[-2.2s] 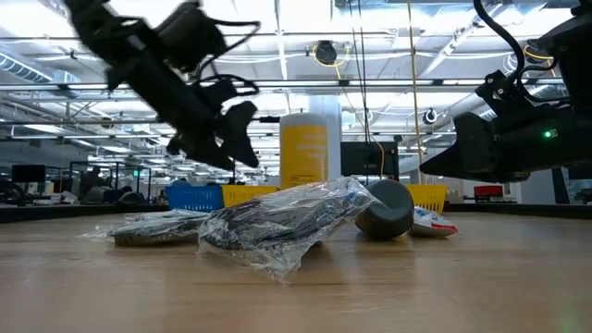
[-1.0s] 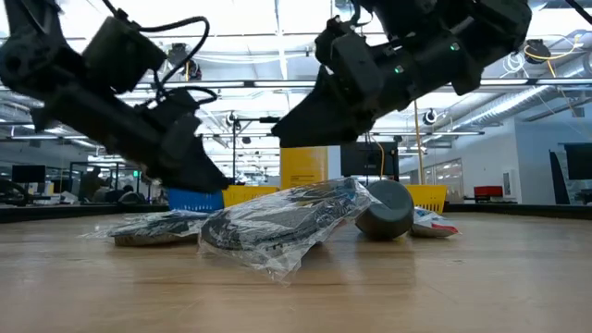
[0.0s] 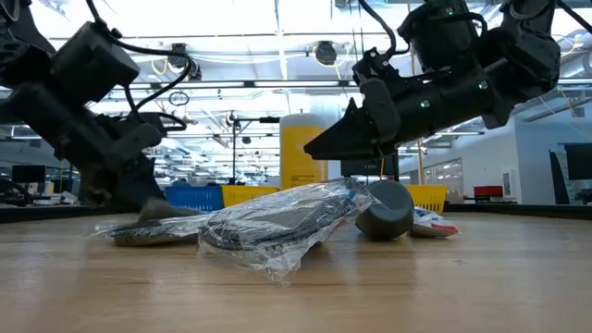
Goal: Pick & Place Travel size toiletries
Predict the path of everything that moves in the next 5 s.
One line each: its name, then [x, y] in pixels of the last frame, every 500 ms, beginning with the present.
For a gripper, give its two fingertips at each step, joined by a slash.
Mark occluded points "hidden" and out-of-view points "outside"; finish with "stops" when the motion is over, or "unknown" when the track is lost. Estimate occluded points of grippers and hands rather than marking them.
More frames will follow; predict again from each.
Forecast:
plastic-wrapped dark brush: [172, 214] [186, 170] [196, 156] [201, 167] [200, 178] [198, 182] hidden hidden hidden hidden hidden
robot's left gripper: [166, 224]/[168, 223] [201, 162]/[201, 162] [198, 122]/[198, 122] [213, 154]/[213, 155] [215, 169]/[215, 169] [212, 168]/[212, 168] [216, 179]/[215, 181] [212, 170]/[216, 172] [256, 165]/[257, 162] [262, 157]/[262, 152] [224, 168]/[209, 156]

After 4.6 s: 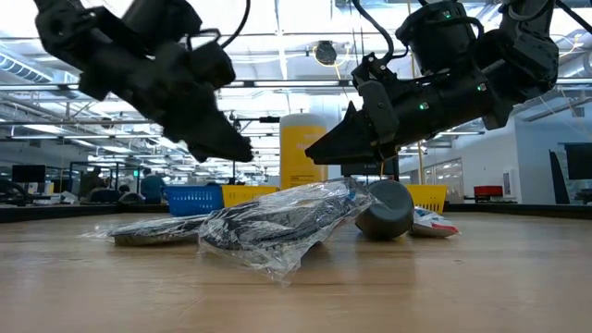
plastic-wrapped dark brush: [157, 231] [157, 231] [151, 232] [143, 234] [170, 190] [197, 146] [200, 157] [204, 176] hidden hidden hidden
plastic-wrapped dark brush: [282, 224] [282, 224] [287, 223] [292, 223] [301, 225] stops
robot's left gripper: [254, 156]/[251, 149] [228, 174]/[210, 160] [241, 232]/[215, 216] [210, 223]/[203, 217] [198, 156]/[198, 156] [211, 106]/[211, 106] [217, 143]/[216, 143] [219, 171]/[219, 171] [216, 166]/[212, 173] [201, 183]/[202, 184] [204, 185]/[204, 186]

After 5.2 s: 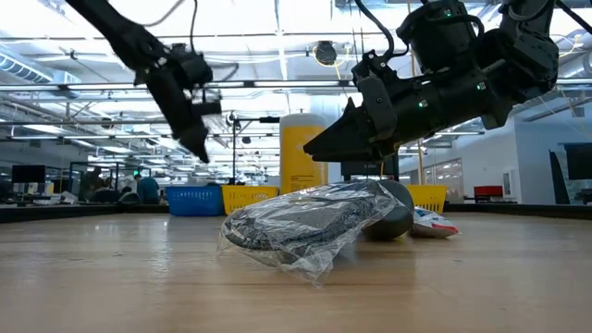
robot's left gripper: [210, 165]/[210, 165] [231, 144]/[231, 144] [207, 160]/[207, 159] [211, 205]/[212, 205] [230, 218]/[230, 218] stops
robot's right gripper: [310, 149]/[318, 155] [318, 134]/[324, 142] [372, 74]/[367, 98] [427, 155]/[436, 183] [405, 207]/[421, 218] [385, 187]/[387, 188] [350, 139]/[351, 139] [355, 176]/[356, 176] [355, 181]/[357, 181] [344, 153]/[355, 154] [322, 109]/[326, 115]

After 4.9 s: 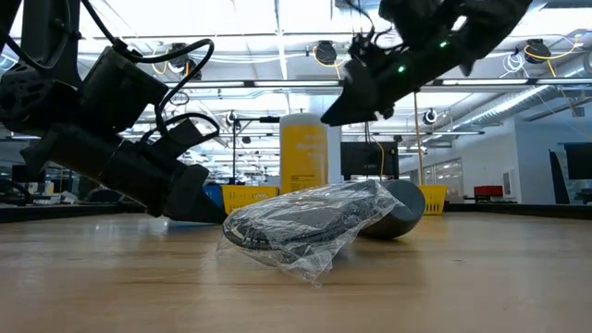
plastic-wrapped dark brush: [305, 226] [305, 226] [304, 226] [300, 227] [295, 230] stops
dark gray bottle: [389, 210] [389, 210] [385, 210] [363, 203] [332, 192] [304, 174] [290, 156] [277, 151] [252, 148] [232, 149] [236, 165]
robot's left gripper: [229, 218]/[230, 219] [229, 218]/[230, 219] [229, 218]/[230, 219] [229, 218]/[230, 219] [230, 220]/[231, 220] [260, 162]/[264, 156] [298, 165]/[308, 150] [309, 158]/[315, 146] [292, 174]/[298, 169] [236, 150]/[250, 147] [237, 171]/[254, 167]
robot's right gripper: [326, 118]/[333, 120] [346, 93]/[347, 121] [375, 144]/[388, 174] [372, 214]/[380, 225] [368, 230]/[365, 225] [315, 183]/[321, 184] [308, 169]/[312, 167] [307, 168]/[311, 166] [319, 190]/[323, 187] [319, 191]/[327, 187] [315, 185]/[324, 182]

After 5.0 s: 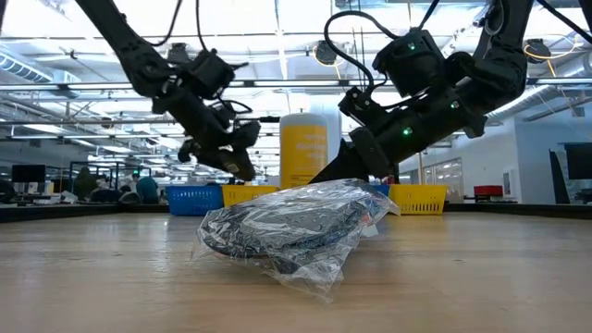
plastic-wrapped dark brush: [292, 232] [292, 232] [292, 232] [292, 232] [292, 232] [293, 233] [301, 239] [310, 245] stops
white toiletry packet: [356, 216] [356, 216] [356, 216] [356, 216] [356, 216] [356, 216] hidden hidden [331, 163] hidden hidden
robot's left gripper: [236, 169]/[252, 166] [240, 175]/[257, 173] [235, 178]/[256, 175] [242, 145]/[260, 141] [242, 158]/[253, 150] [220, 187]/[233, 181] [216, 203]/[230, 201] [214, 205]/[229, 203] [214, 205]/[229, 204] [213, 206]/[228, 206] [211, 209]/[226, 209]
robot's right gripper: [315, 185]/[324, 182] [316, 186]/[324, 183] [315, 185]/[324, 182] [316, 187]/[321, 187] [334, 138]/[318, 172] [362, 203]/[353, 216] [350, 205]/[344, 213] [342, 224]/[341, 224] [357, 131]/[357, 131] [372, 173]/[372, 173] [364, 174]/[372, 176]

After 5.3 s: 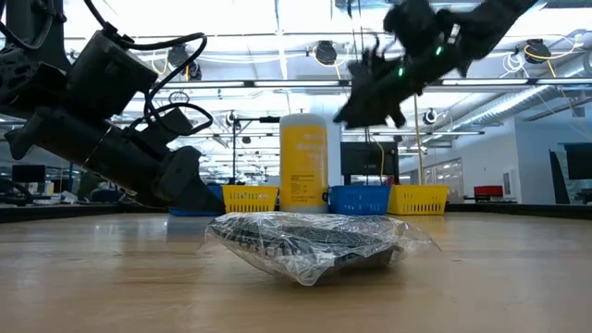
plastic-wrapped dark brush: [313, 245] [313, 245] [288, 235] [263, 225] [249, 217] [259, 217] [274, 202] [257, 162] [220, 136] [195, 143] [196, 166]
robot's left gripper: [211, 209]/[226, 209] [213, 208]/[227, 207] [252, 173]/[261, 165] [246, 116]/[241, 113] [221, 117]/[199, 134] [236, 192]/[216, 219] [258, 205]/[243, 227] [252, 198]/[251, 199] [205, 115]/[206, 115] [173, 136]/[174, 136] [172, 164]/[170, 164]
robot's right gripper: [338, 121]/[347, 126] [353, 105]/[348, 125] [463, 182]/[351, 166] [313, 245]/[290, 198] [286, 224]/[286, 223] [283, 203]/[283, 203] [283, 172]/[283, 172] [305, 118]/[305, 117] [352, 155]/[358, 158] [342, 197]/[349, 198] [343, 201]/[350, 202]

